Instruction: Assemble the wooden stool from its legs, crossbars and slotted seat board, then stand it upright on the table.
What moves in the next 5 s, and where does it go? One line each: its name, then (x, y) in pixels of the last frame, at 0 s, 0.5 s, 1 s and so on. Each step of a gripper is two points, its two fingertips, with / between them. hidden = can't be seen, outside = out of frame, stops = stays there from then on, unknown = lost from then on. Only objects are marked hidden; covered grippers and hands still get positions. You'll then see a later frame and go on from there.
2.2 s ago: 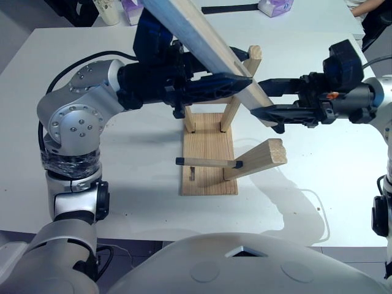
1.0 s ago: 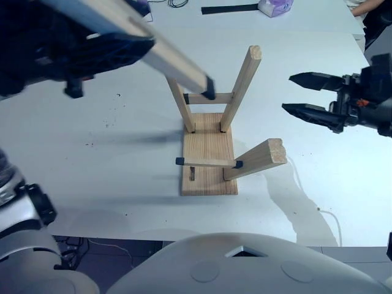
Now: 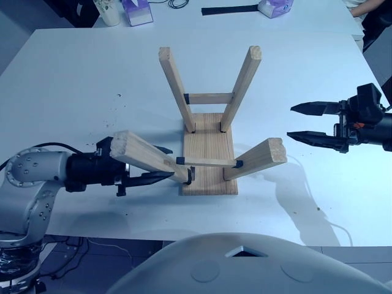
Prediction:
wooden stool leg: (149, 157) (156, 154) (158, 149) (164, 144) (178, 137) (186, 126) (188, 121) (190, 120) stops
wooden stool with slotted seat: (217, 129) (218, 126) (215, 121) (216, 117) (222, 113) (223, 103) stops
left gripper: (175, 173)/(173, 152) (182, 169)/(180, 149) (183, 165)/(181, 144) (187, 160)/(185, 140) (197, 153)/(194, 135) (203, 141)/(200, 124) (205, 135)/(201, 120) stops
right gripper: (286, 134)/(290, 109) (283, 134)/(286, 109) (281, 132)/(283, 106) (268, 121)/(271, 92) (222, 117)/(232, 84) (208, 96)/(220, 79) (204, 109)/(215, 99) (197, 95)/(209, 83) (194, 94)/(207, 83) (262, 74)/(275, 65) (338, 63)/(358, 61)

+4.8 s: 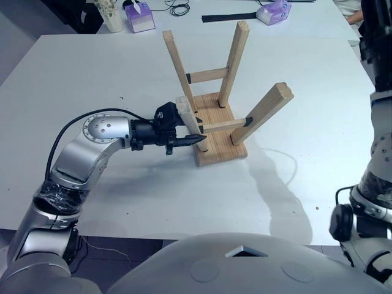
wooden stool leg: (191, 123) (186, 120) (189, 119) (188, 116) (195, 124) (202, 132) (207, 130) (229, 120) (245, 120) (257, 120) (255, 119)
wooden stool with slotted seat: (222, 101) (218, 99) (221, 97) (218, 95) (221, 99) (226, 104) (226, 103) (225, 94) (219, 96) (214, 97) (213, 97)
left gripper: (207, 137)/(203, 121) (202, 134)/(198, 119) (205, 133)/(201, 118) (204, 131)/(200, 116) (204, 147)/(200, 128) (204, 157)/(200, 136) (203, 153)/(200, 131) (224, 158)/(220, 135) (230, 150)/(226, 129) (236, 143)/(231, 123) (210, 149)/(203, 128)
right gripper: (361, 12)/(377, 3) (285, 88)/(295, 78) (265, 96)/(275, 82) (259, 98)/(271, 84) (256, 113)/(267, 100) (260, 140)/(267, 127) (257, 170)/(259, 157) (251, 154)/(255, 141) (253, 143)/(258, 132) (255, 134)/(260, 123) (255, 133)/(261, 123)

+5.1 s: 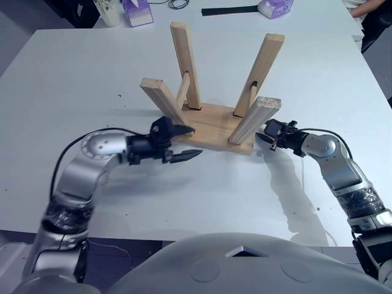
wooden stool leg: (255, 119) (255, 119) (258, 120) (270, 123) (271, 101) (265, 106) (259, 111) (256, 113) stops
wooden stool with slotted seat: (213, 97) (213, 97) (215, 98) (219, 114) (222, 123) (220, 129) (219, 135) (219, 137) stops
left gripper: (203, 151)/(195, 130) (151, 121)/(140, 111) (171, 137)/(166, 124) (168, 159)/(162, 146) (160, 166)/(153, 151) (154, 166)/(148, 151) (148, 166)/(142, 151) (155, 174)/(150, 156) (171, 188)/(167, 166) (179, 189)/(173, 169) (176, 186)/(172, 173)
right gripper: (255, 133)/(262, 123) (266, 143)/(273, 133) (255, 150)/(259, 139) (264, 166)/(266, 153) (276, 176)/(277, 160) (280, 176)/(282, 160) (284, 176)/(286, 161) (277, 182)/(281, 165) (263, 192)/(268, 171) (254, 187)/(260, 169) (255, 186)/(260, 173)

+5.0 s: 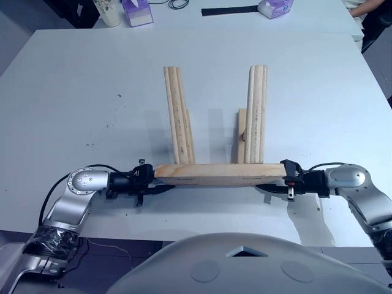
wooden stool leg: (256, 114) (254, 95) hidden (250, 101) (251, 111) (250, 118) (249, 124) (249, 131) (249, 137) (250, 144) (250, 142)
wooden stool with slotted seat: (219, 138) (215, 132) (231, 93) (225, 86) (225, 89) (226, 94) (226, 98) (227, 104) (227, 111) (227, 117) (225, 115)
left gripper: (176, 186)/(172, 173) (165, 189)/(160, 176) (151, 144)/(146, 135) (177, 119)/(173, 119) (175, 130)/(171, 129) (184, 123)/(181, 121) (194, 117)/(190, 113) (195, 112)/(192, 106) (187, 109)/(183, 101) (178, 106)/(174, 96) (177, 100)/(173, 92)
right gripper: (255, 186)/(260, 173) (269, 183)/(274, 171) (300, 156)/(304, 146) (273, 92)/(277, 94) (250, 113)/(254, 113) (250, 113)/(253, 110) (250, 112)/(253, 107) (252, 111)/(254, 103) (256, 107)/(258, 98) (260, 104)/(261, 93) (260, 100)/(262, 88)

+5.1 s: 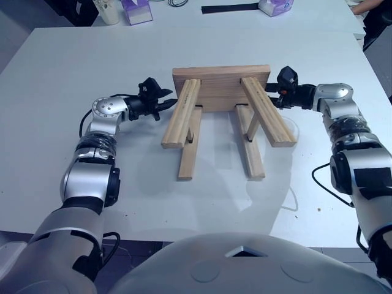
wooden stool leg: (250, 141) (253, 113) (248, 102) (248, 96) (251, 96) (255, 95) stops
wooden stool with slotted seat: (224, 114) (217, 85) (220, 79) (222, 79) (224, 82) (226, 86) stops
left gripper: (178, 99)/(173, 91) (171, 76)/(165, 68) (167, 51)/(159, 40) (161, 48)/(152, 36) (153, 59)/(144, 49) (145, 71)/(136, 62) (144, 81)/(134, 74) (147, 90)/(137, 87) (153, 92)/(141, 91) (160, 98)/(146, 99) (163, 101)/(149, 102)
right gripper: (260, 99)/(262, 87) (258, 60)/(263, 44) (262, 57)/(266, 28) (264, 59)/(267, 36) (264, 66)/(268, 59) (265, 73)/(268, 81) (272, 82)/(278, 92) (283, 93)/(295, 95) (284, 95)/(300, 92) (283, 91)/(298, 88) (285, 91)/(300, 88)

